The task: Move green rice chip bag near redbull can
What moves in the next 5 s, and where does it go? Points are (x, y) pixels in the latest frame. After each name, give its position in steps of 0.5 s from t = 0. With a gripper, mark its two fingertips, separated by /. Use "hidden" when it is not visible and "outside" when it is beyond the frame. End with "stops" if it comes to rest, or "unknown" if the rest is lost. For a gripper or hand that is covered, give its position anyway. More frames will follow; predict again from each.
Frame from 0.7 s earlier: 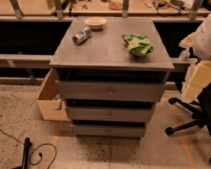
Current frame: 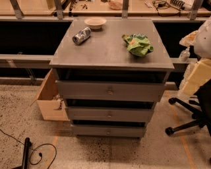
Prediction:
green rice chip bag: (138, 45) (138, 45) (138, 45) (138, 45) (138, 45) (138, 45) (138, 45) (137, 44) (136, 43) (120, 42) (107, 39)
robot gripper: (181, 96)/(180, 43) (172, 84)/(184, 40) (164, 71)/(187, 36) (159, 65)/(186, 35) (153, 58)/(185, 34) (144, 59)/(175, 36) (136, 60)/(165, 38) (129, 58)/(154, 39) (128, 53)/(140, 40) (116, 50)/(125, 38) (106, 47)/(112, 35)

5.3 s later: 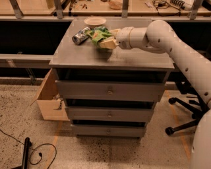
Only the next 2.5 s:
green rice chip bag: (100, 37) (94, 36) (95, 39) (96, 42) stops
robot gripper: (99, 45)/(105, 33) (93, 43)/(99, 32) (91, 44)/(103, 29) (92, 46)/(111, 25) (97, 47)/(121, 22) (116, 43)/(144, 22)

